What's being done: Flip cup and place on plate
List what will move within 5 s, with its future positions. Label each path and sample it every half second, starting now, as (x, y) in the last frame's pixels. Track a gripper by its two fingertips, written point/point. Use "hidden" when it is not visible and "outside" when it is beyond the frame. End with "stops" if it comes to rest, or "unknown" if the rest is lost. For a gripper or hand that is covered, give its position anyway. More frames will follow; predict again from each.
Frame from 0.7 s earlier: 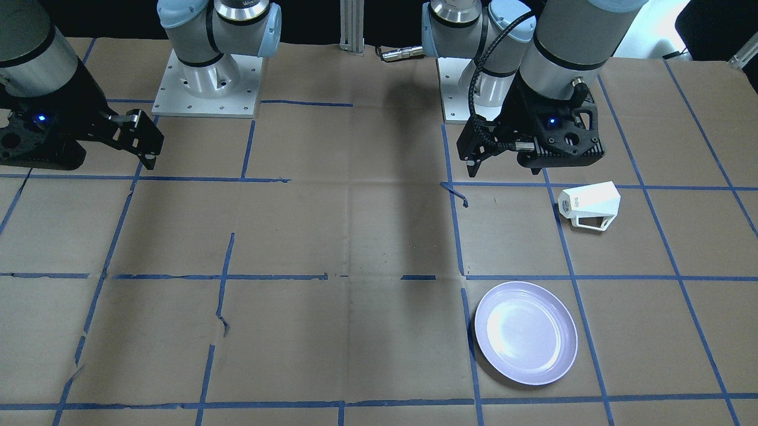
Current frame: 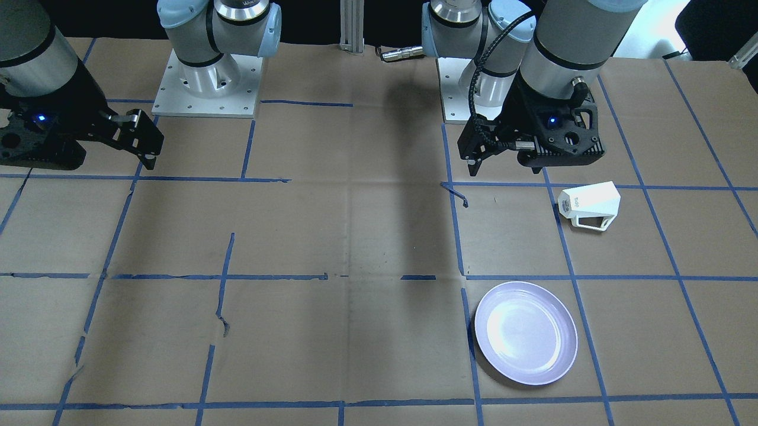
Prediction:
white faceted cup with handle: (590, 205) (590, 205) (590, 205) (590, 205) (590, 205) (590, 205) (590, 205) (590, 205) (590, 205) (599, 199) (610, 193)
robot's left gripper: (532, 169)/(475, 171) (577, 154)/(521, 156) (660, 140)/(606, 136) (731, 122)/(683, 114) (709, 137)/(674, 125) (675, 166)/(661, 149) (641, 189)/(643, 167) (616, 198)/(624, 176) (607, 196)/(619, 174) (605, 194)/(614, 176) (608, 189)/(608, 188)

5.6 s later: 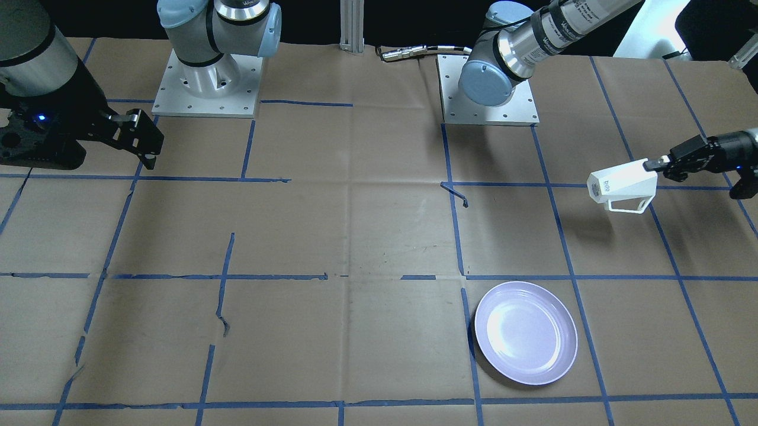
white faceted cup with handle: (623, 186) (626, 178) (629, 169) (600, 230) (574, 279) (561, 295) (547, 310) (541, 317) stops
robot's left gripper: (642, 168)/(642, 168) (669, 135)/(669, 134) (642, 149)/(642, 149) (594, 208)/(593, 208) (557, 263)/(555, 262) (531, 296)/(529, 296) (528, 312)/(524, 311) (547, 309)/(522, 306) (572, 254)/(516, 252) (521, 201)/(463, 201) (517, 177)/(460, 176)

